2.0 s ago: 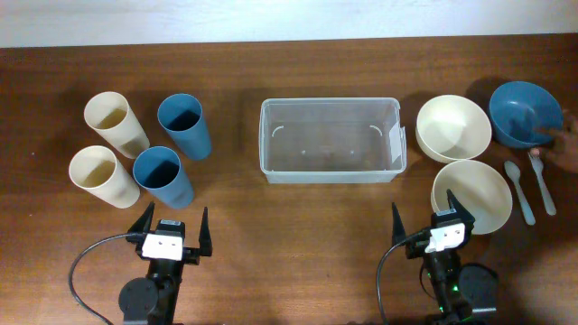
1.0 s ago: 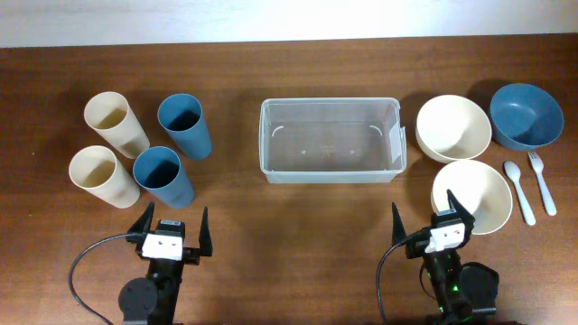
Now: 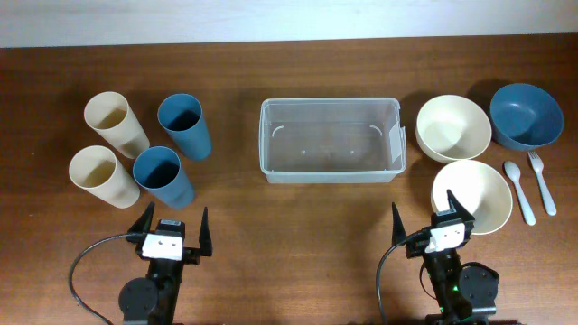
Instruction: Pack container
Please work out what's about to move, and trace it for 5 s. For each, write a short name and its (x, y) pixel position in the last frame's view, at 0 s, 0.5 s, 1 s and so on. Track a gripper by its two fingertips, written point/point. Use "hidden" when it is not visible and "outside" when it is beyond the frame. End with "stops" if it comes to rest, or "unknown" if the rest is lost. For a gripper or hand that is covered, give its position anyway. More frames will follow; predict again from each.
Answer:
robot's right gripper: (395, 204)/(442, 193) (395, 204)/(442, 193) (403, 193)/(456, 183) (435, 176)/(501, 166) (431, 126)/(494, 107) (499, 102)/(561, 121) (511, 156)/(552, 198) (518, 176)/(550, 223) (496, 207)/(521, 249) (474, 213)/(496, 253) (471, 212)/(490, 250)

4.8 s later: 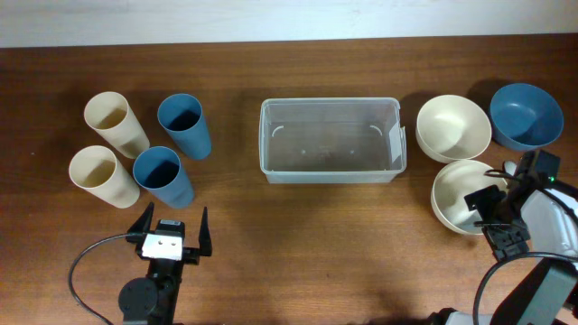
cream bowl: (471, 197) (471, 197) (465, 193) (456, 206) (452, 212) (452, 212) (450, 210) (449, 201) (459, 182) (479, 77) (401, 94)
robot's right gripper: (472, 212)/(493, 252) (471, 215)/(484, 242) (476, 230)/(476, 231) (471, 245)/(471, 245) (506, 226)/(513, 239) (471, 237)/(482, 256) (457, 237)/(465, 250) (455, 244)/(455, 244) (466, 211)/(466, 211) (483, 102)/(483, 102) (398, 122)/(398, 122)

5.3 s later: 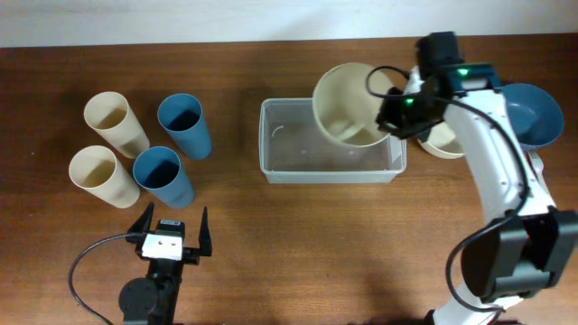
cream bowl: (355, 105) (351, 116) (347, 127) (346, 132) (349, 133) (349, 136) stops
robot's right gripper: (378, 128)/(378, 128) (378, 141)/(378, 141) (375, 144)/(375, 144) (379, 145)/(380, 145) (380, 144)/(381, 145) (373, 143)/(383, 147) (389, 91)/(420, 105) (489, 109)/(525, 135) (486, 137)/(518, 164) (460, 142)/(485, 169) (451, 146)/(473, 174)

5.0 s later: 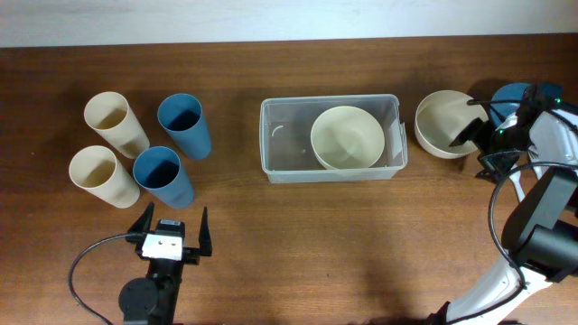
cream bowl: (348, 138) (348, 138) (348, 138) (348, 138) (348, 138) (348, 138) (346, 137) (346, 137) (346, 137) (345, 138) (336, 141)
cream bowl: (452, 125) (452, 125) (452, 125) (452, 125) (452, 125) (434, 130) (431, 127) (432, 127) (432, 127) (432, 127) (431, 121)
clear plastic container: (333, 138) (333, 138) (333, 138) (333, 138) (333, 138) (333, 138) (332, 138) (331, 138) (331, 138) (330, 139) (320, 142)
robot's right gripper: (451, 146)/(474, 173) (453, 148)/(472, 172) (455, 148)/(473, 170) (459, 150)/(472, 164) (461, 147)/(472, 160) (459, 149)/(459, 149) (456, 147)/(456, 147) (488, 111)/(489, 111) (460, 136)/(477, 155) (444, 149)/(460, 169) (436, 156)/(437, 157)

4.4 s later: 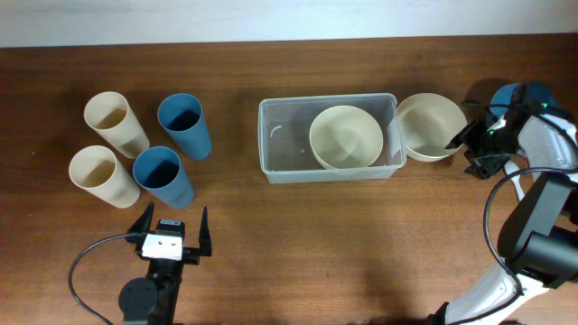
cream bowl: (346, 137) (337, 141) (328, 144) (322, 146) stops
cream bowl: (432, 127) (431, 122) (431, 117) (416, 103) (376, 80) (329, 113) (328, 129) (326, 129) (320, 133) (323, 144) (323, 144)
clear plastic container: (331, 138) (322, 141) (312, 144) (306, 146) stops
robot's right gripper: (446, 148)/(462, 168) (433, 154)/(437, 159) (438, 157)/(438, 157) (468, 102)/(468, 102) (399, 103)/(399, 103) (363, 122)/(363, 122) (361, 134)/(361, 134) (360, 133)/(360, 133) (352, 135)/(354, 135) (348, 130)/(364, 133) (469, 66)/(508, 96)

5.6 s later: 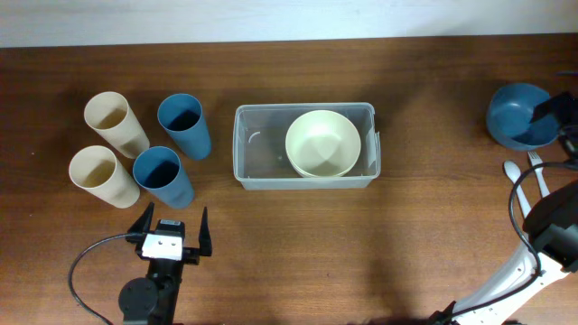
blue bowl: (523, 116) (523, 116) (524, 116) (524, 116) (521, 116) (511, 108) (510, 74) (492, 29) (398, 56) (339, 100) (335, 116)
robot's right gripper: (532, 123)/(557, 161) (522, 123)/(543, 159) (517, 126)/(537, 162) (521, 135)/(531, 154) (517, 136)/(527, 158) (523, 142)/(523, 142) (518, 103)/(518, 103) (500, 42)/(500, 42) (414, 94)/(414, 94) (372, 114)/(372, 114) (367, 125)/(367, 125)

